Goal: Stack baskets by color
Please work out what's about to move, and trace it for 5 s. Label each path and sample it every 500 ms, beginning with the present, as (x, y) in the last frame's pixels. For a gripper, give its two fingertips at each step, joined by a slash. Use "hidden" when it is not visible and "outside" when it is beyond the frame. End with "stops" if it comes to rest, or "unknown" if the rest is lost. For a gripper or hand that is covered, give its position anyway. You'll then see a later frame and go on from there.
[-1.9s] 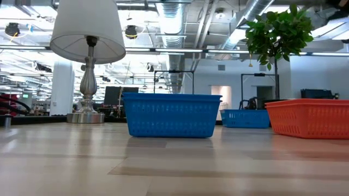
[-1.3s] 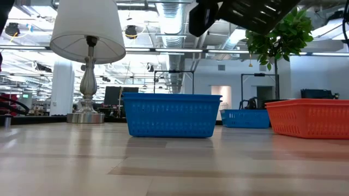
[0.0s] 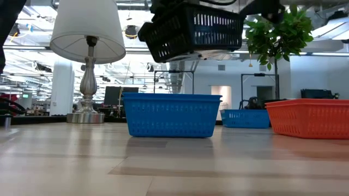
black plastic basket: (191, 33) (189, 34) (192, 37) (203, 32) hidden hidden hidden hidden hidden hidden hidden
left gripper: (173, 29)/(176, 27) (171, 30)/(173, 27) (173, 30)/(175, 28) (185, 22)/(187, 13) outside outside outside (172, 3)/(172, 0) stops
right gripper: (239, 15)/(240, 10) (231, 28)/(227, 14) (234, 40)/(233, 33) (235, 30)/(233, 25) outside outside outside outside outside outside outside

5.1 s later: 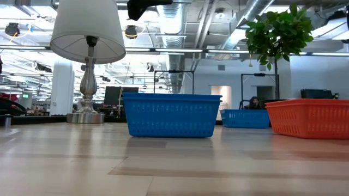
left gripper: (173, 2)/(172, 0) (172, 1)/(172, 0) (172, 2)/(171, 0) (171, 3)/(170, 0) (170, 5)/(170, 0) (170, 5)/(170, 0) (170, 4)/(170, 0) (170, 4)/(170, 0) (170, 35)/(168, 30) (170, 67)/(167, 62) (170, 98)/(166, 93)

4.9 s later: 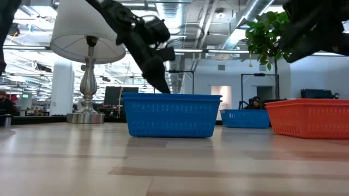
orange plastic basket: hidden hidden hidden (196, 65) (229, 39) (235, 36) (237, 37) (240, 38) (258, 45) (302, 64) (311, 82)
left gripper: (170, 95)/(166, 90) (166, 116)/(163, 111) (171, 97)/(170, 95) (191, 61)/(191, 58) (217, 37)/(218, 33) (218, 34)/(219, 30) (215, 35)/(216, 32) (213, 37)/(214, 34) (203, 40)/(204, 34) (183, 44)/(183, 31) (179, 43)/(180, 27)
right gripper: (288, 62)/(279, 47) (282, 55)/(275, 39) (282, 56)/(276, 42) (282, 55)/(279, 44) outside outside outside outside (289, 45)/(278, 32) (328, 61)/(324, 53) (339, 78)/(337, 73)

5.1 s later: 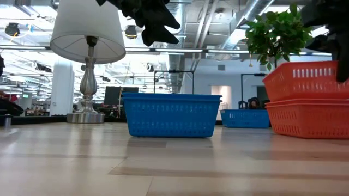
orange plastic basket: (311, 85) (312, 92) (313, 98) (313, 105) (313, 111) stops
blue plastic basket: (245, 119) (245, 119) (245, 119) (245, 119) (245, 119) (245, 119) (244, 115) (236, 95) (228, 75) (201, 46) (192, 41)
left gripper: (179, 42)/(181, 27) (179, 42)/(181, 27) (174, 41)/(176, 25) (162, 38)/(163, 22) (149, 35)/(151, 19) (142, 35)/(143, 16) (137, 35)/(139, 14) (131, 35)/(133, 17) (126, 35)/(127, 19) (126, 40)/(122, 25) (127, 39)/(124, 23)
right gripper: (340, 82)/(338, 76) (345, 90)/(342, 84) (334, 92)/(330, 86) (298, 87)/(296, 81) (262, 83)/(262, 76) (246, 95)/(246, 90) (242, 110)/(241, 107) (232, 91)/(232, 88) (222, 72)/(223, 68) (193, 35)/(194, 31) (182, 29)/(183, 26)

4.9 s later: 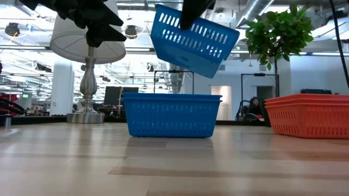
blue plastic basket: (193, 41) (189, 41) (170, 63) (171, 68) (177, 83) (175, 93) (174, 103) (172, 109) stops
left gripper: (127, 39)/(124, 23) (127, 39)/(124, 23) (123, 48)/(122, 37) (121, 53)/(118, 41) (121, 49)/(118, 38) (123, 30)/(119, 23) (124, 11)/(120, 9) outside outside outside outside
right gripper: (183, 29)/(184, 26) (177, 29)/(179, 26) (159, 57)/(162, 54) (159, 63)/(162, 60) (167, 78)/(169, 74) outside outside outside outside outside outside

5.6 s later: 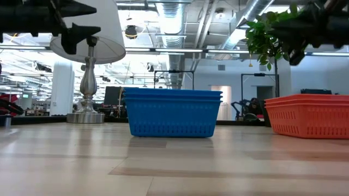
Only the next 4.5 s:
left gripper: (101, 29)/(97, 10) (98, 50)/(94, 33) (95, 66)/(92, 53) (96, 64)/(93, 56) (97, 64)/(93, 56) (97, 64)/(93, 56) (97, 61)/(94, 53) (97, 50)/(97, 39) (97, 48)/(94, 37) (96, 45)/(87, 32)
right gripper: (268, 33)/(273, 25) (271, 49)/(275, 43) (275, 64)/(278, 59) (276, 67)/(279, 62) (276, 67)/(279, 62) (276, 67)/(279, 62) (276, 63)/(279, 57) (275, 45)/(280, 38) (278, 44)/(282, 37) (280, 41)/(287, 33)

